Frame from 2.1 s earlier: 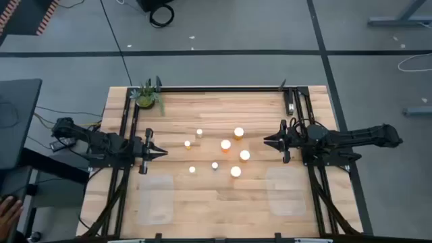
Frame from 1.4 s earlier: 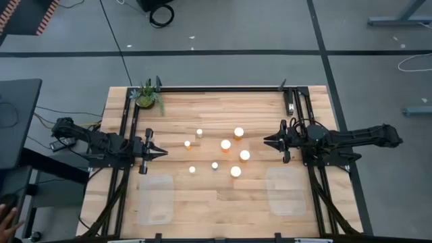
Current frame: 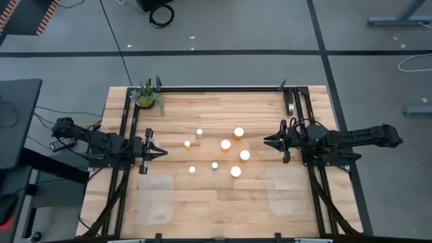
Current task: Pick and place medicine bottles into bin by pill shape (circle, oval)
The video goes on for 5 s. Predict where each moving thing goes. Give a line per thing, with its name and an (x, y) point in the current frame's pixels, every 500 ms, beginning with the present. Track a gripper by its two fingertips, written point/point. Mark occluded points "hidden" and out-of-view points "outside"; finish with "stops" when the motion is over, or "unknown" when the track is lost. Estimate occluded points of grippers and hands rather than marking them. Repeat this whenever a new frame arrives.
robot's left gripper: (168, 152)/(167, 153) (167, 152)/(167, 153) (168, 145)/(168, 146) (174, 140)/(175, 141) (176, 147)/(177, 148) (178, 146)/(181, 152) (183, 155)/(186, 163) (186, 165)/(188, 174) (189, 167)/(191, 177) (192, 166)/(194, 175) (193, 168)/(195, 173)

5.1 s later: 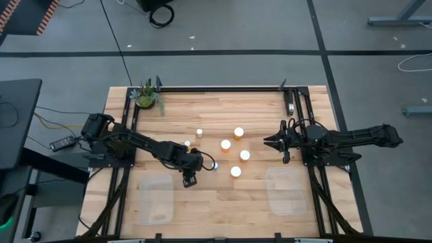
robot's left gripper: (193, 168)/(194, 173) (193, 169)/(194, 174) (186, 186)/(186, 190) (166, 193)/(167, 197) (162, 189)/(164, 194) (164, 187)/(166, 192) (165, 185)/(168, 190) (165, 184)/(168, 189) (153, 186)/(156, 191) (150, 188)/(153, 192) (148, 185)/(153, 191)

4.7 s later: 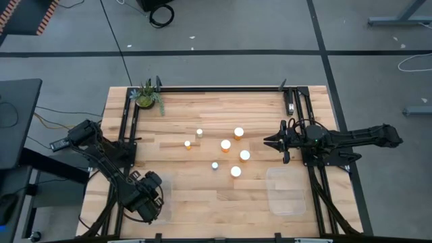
robot's left gripper: (149, 187)/(153, 192) (146, 183)/(152, 190) (148, 183)/(153, 189) (150, 179)/(155, 186) (161, 181)/(164, 188) (172, 173)/(175, 179) (179, 153)/(183, 159) (180, 144)/(185, 153) (184, 142)/(189, 150) (188, 142)/(191, 149) (188, 146)/(190, 150)

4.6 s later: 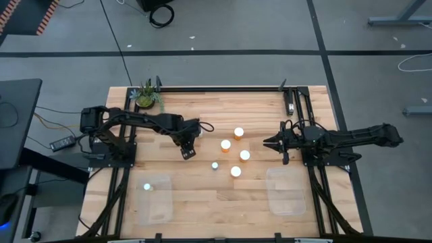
robot's left gripper: (188, 143)/(191, 150) (188, 146)/(190, 150) (185, 148)/(187, 153) (182, 159)/(184, 164) (178, 170)/(180, 174) (175, 177)/(177, 181) (169, 185)/(172, 190) (165, 190)/(168, 194) (162, 188)/(166, 192) stops

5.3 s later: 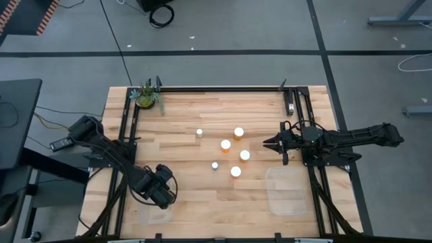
robot's left gripper: (161, 185)/(165, 189) (159, 183)/(165, 188) (158, 181)/(165, 189) (160, 178)/(166, 186) (170, 164)/(175, 171) (186, 150)/(189, 156) (200, 153)/(203, 159) (203, 160)/(205, 166) (206, 163)/(208, 170) (213, 163)/(213, 173) (215, 163)/(216, 172)

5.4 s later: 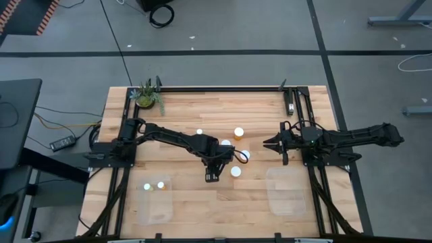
robot's left gripper: (216, 163)/(216, 170) (215, 164)/(216, 169) (210, 165)/(211, 170) (201, 176)/(201, 181) (189, 186)/(190, 191) (181, 193)/(183, 199) (174, 199)/(176, 205) (164, 204)/(168, 210) (158, 209)/(162, 214) (155, 210)/(159, 215) (151, 210)/(155, 215)

